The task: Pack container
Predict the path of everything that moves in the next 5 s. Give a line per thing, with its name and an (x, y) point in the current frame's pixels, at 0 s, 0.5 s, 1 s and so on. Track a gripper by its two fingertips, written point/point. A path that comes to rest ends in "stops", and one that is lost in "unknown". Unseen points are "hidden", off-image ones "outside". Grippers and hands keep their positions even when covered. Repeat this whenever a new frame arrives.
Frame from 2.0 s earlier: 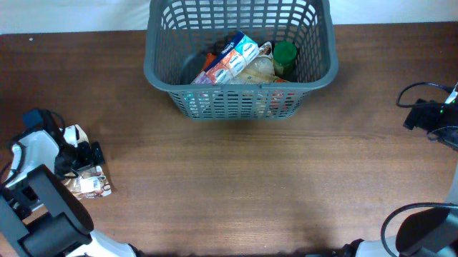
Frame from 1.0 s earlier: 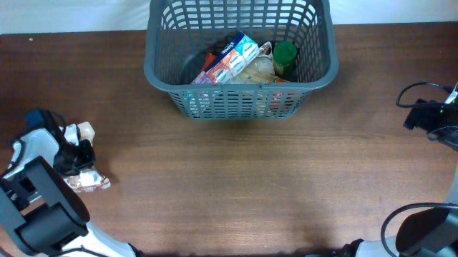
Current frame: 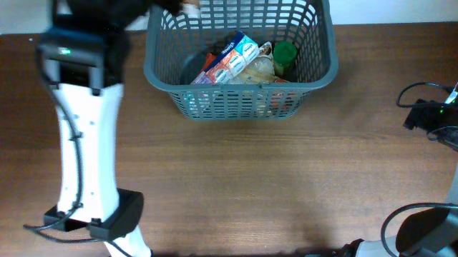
tan and white snack pouch: (188, 3) (246, 23) (251, 46) (253, 55) (258, 67) (252, 71) stops
robot's left gripper: outside (256, 10)/(256, 10) (250, 49)/(250, 49) (248, 62)/(248, 62) (237, 57)/(259, 68) (191, 0)/(224, 15) (85, 43)/(140, 58) (10, 133)/(88, 142) (48, 228)/(115, 231) (65, 240)/(116, 230) (77, 233)/(124, 220)

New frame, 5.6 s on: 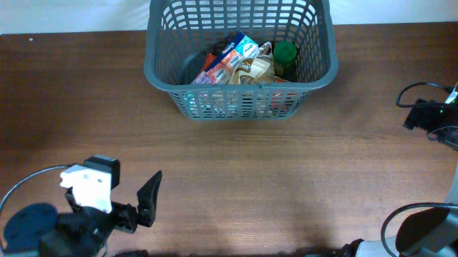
robot's left gripper: (108, 161)/(155, 172) (115, 150)/(161, 165) (114, 146)/(163, 163) (109, 149)/(158, 161) (108, 149)/(155, 156) (119, 151)/(162, 158) (122, 154)/(163, 159) (121, 160)/(160, 162) stops

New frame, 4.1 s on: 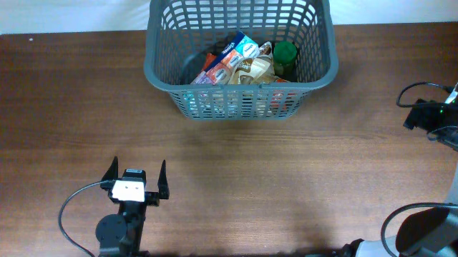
robot's right gripper: (411, 127)/(450, 146) (411, 127)/(450, 146) (411, 127)/(450, 146) (429, 123)/outside (447, 133)/outside (433, 110)/outside (374, 144)/(425, 141) (360, 150)/(408, 143) (343, 145)/(385, 140) stops

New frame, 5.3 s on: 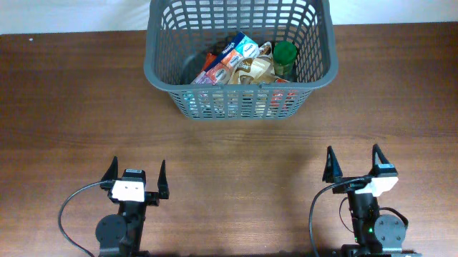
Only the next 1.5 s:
robot's right gripper: (334, 149)/(372, 147) (328, 154)/(364, 152) stops

